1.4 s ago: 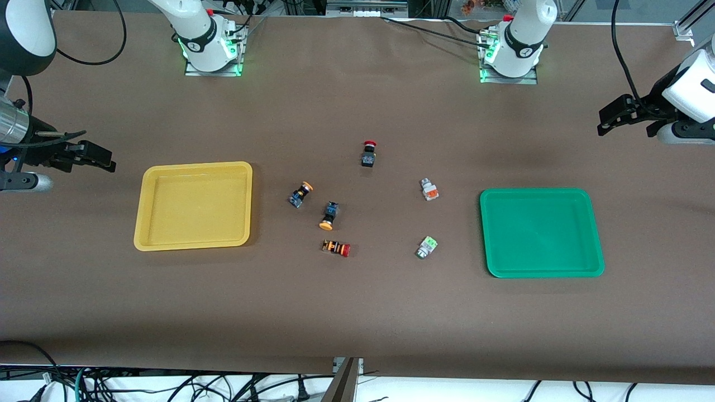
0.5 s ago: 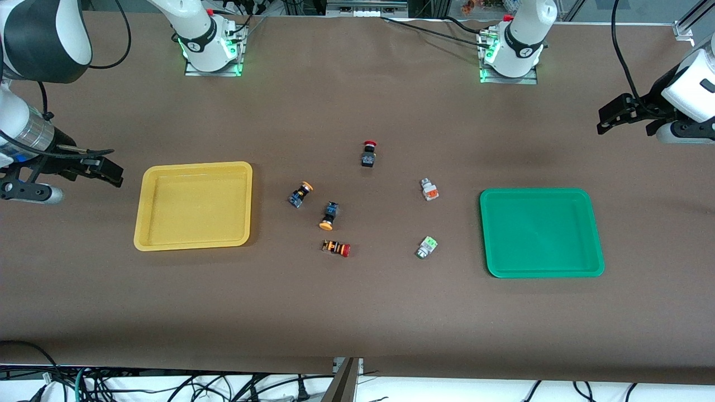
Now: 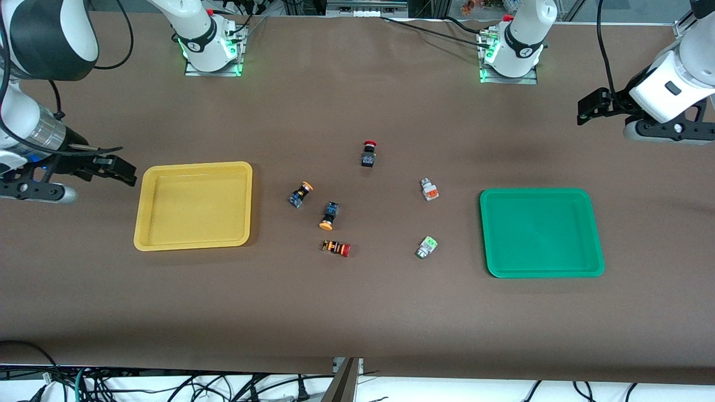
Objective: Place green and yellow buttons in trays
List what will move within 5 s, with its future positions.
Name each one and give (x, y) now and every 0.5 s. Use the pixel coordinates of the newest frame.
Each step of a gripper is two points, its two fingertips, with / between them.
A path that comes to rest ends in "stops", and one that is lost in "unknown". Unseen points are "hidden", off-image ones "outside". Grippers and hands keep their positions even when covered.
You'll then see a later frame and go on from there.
yellow-capped black button: (301, 194) (301, 194) (301, 194) (301, 194) (301, 194) (301, 194) (302, 192) (303, 190) (303, 192) (288, 194) (238, 197)
robot's left gripper: (578, 121)/(621, 124) (544, 158)/(583, 168) (486, 216)/(520, 229) (435, 232)/(464, 247) (411, 233)/(436, 249) (413, 237)/(436, 251) (423, 239)/(434, 246) (490, 214)/(503, 220) (514, 210)/(526, 216) (498, 206)/(520, 219) (475, 201)/(505, 207)
robot's right gripper: (94, 178)/(134, 183) (177, 178)/(212, 187) (248, 203)/(277, 217) (273, 204)/(297, 221) (283, 204)/(303, 222) (286, 201)/(304, 219) (287, 194)/(305, 211) (292, 191)/(307, 205) (297, 196)/(306, 203) (283, 200)/(294, 207) (230, 207)/(243, 213)

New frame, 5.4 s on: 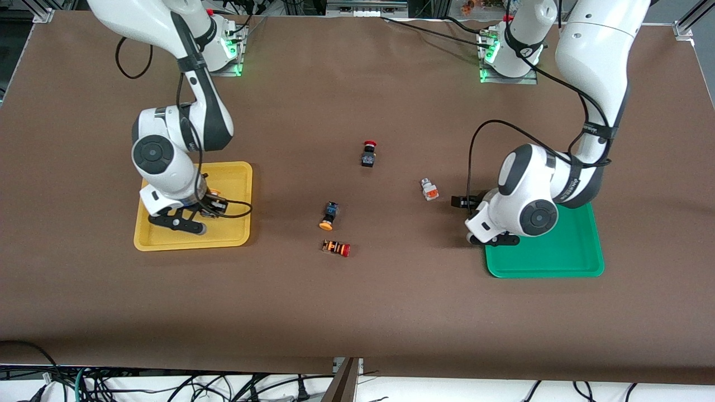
yellow-capped black button: (202, 199) (191, 202) (181, 206) stops
white and orange button: (429, 189) (429, 189) (429, 189) (431, 186) hidden hidden hidden (544, 232) stops
robot's left gripper: (456, 200)/(486, 200) (424, 198)/(453, 194) (417, 194)/(437, 191) (426, 191)/(438, 189) (500, 200)/(513, 200) (545, 220)/(559, 226) (538, 226)/(557, 237) (533, 215)/(566, 227) (583, 195)/(628, 199) (640, 170)/(687, 168) (618, 147)/(664, 146)
robot's right gripper: (203, 212)/(216, 215) (175, 210)/(188, 211) (168, 211)/(181, 211) (160, 213)/(188, 213) (192, 211)/(219, 212) (236, 197)/(264, 202) (274, 194)/(302, 203) (305, 206)/(331, 216) (311, 212)/(336, 223) (317, 211)/(336, 221) (323, 216)/(331, 220)

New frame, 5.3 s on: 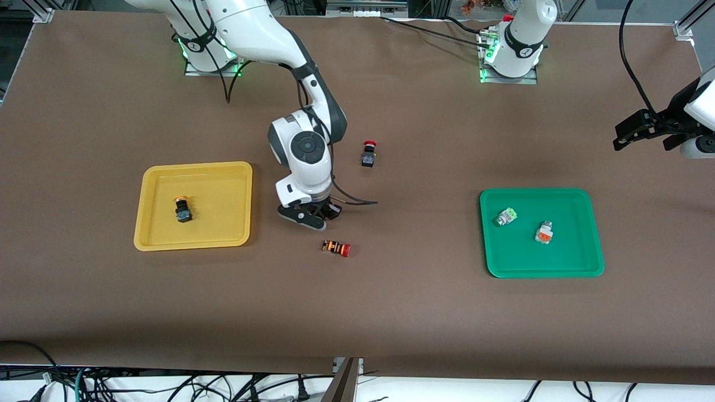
robot's right gripper: (314, 215)/(324, 219) (271, 219)/(282, 221) (233, 222)/(244, 222) (198, 215)/(208, 215) (193, 212)/(214, 212) (175, 217)/(203, 217) (135, 212)/(167, 211) (124, 216)/(160, 215) (117, 218)/(154, 216) (82, 206)/(121, 204) (48, 154)/(91, 152)

